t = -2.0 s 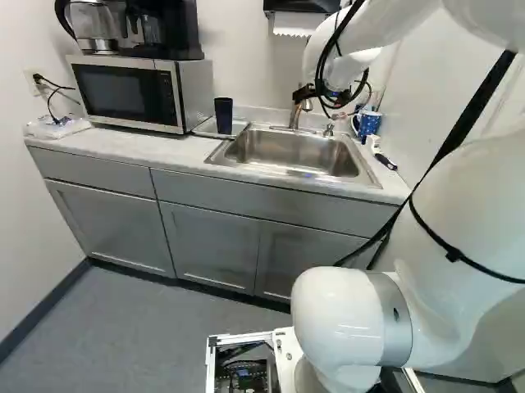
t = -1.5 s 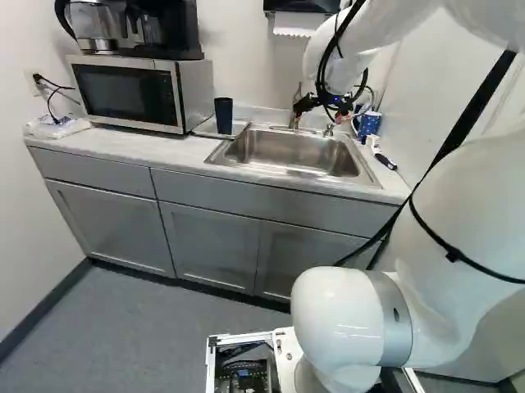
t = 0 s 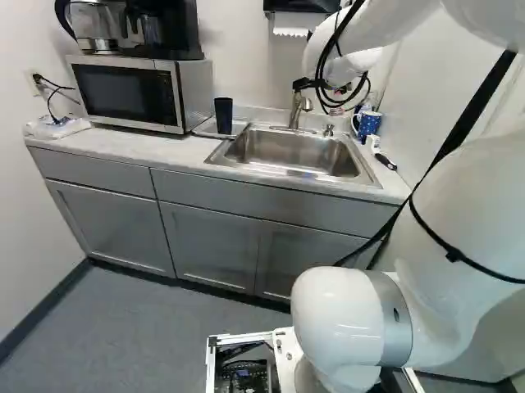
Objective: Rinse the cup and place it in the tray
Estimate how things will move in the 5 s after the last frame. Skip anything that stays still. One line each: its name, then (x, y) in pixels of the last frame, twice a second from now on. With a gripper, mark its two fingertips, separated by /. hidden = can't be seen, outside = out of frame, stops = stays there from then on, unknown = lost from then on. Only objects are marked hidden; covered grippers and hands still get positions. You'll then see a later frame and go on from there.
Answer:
black two-finger gripper: (295, 89)/(339, 93) (293, 73)/(335, 77) (287, 68)/(327, 72) (278, 67)/(318, 72) (271, 68)/(310, 72) (267, 71)/(305, 74) (267, 76)/(305, 79) (267, 77)/(305, 80) (268, 75)/(307, 78) (274, 76)/(314, 79) (282, 80)/(323, 84)

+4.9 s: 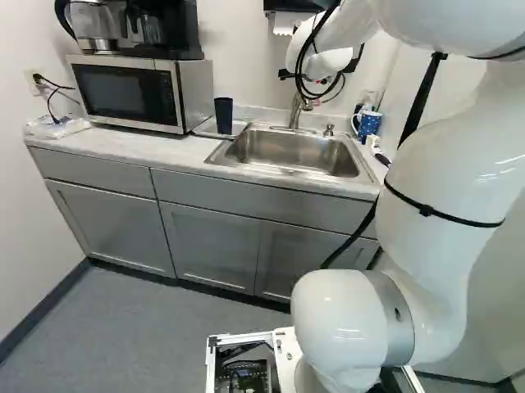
black two-finger gripper: (281, 78)/(322, 82) (288, 93)/(331, 97) (292, 111)/(336, 115) (293, 116)/(336, 119) (293, 119)/(336, 122) stops

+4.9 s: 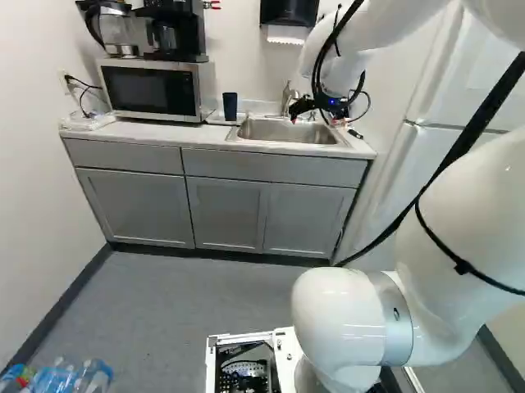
black two-finger gripper: (294, 120)/(336, 123) (294, 120)/(336, 123) (294, 120)/(336, 123) (292, 121)/(336, 124) (289, 125)/(332, 129) (283, 136)/(328, 140) (277, 147)/(323, 152) (272, 159)/(318, 164) (268, 171)/(315, 177) (267, 179)/(314, 185) (267, 182)/(314, 190)

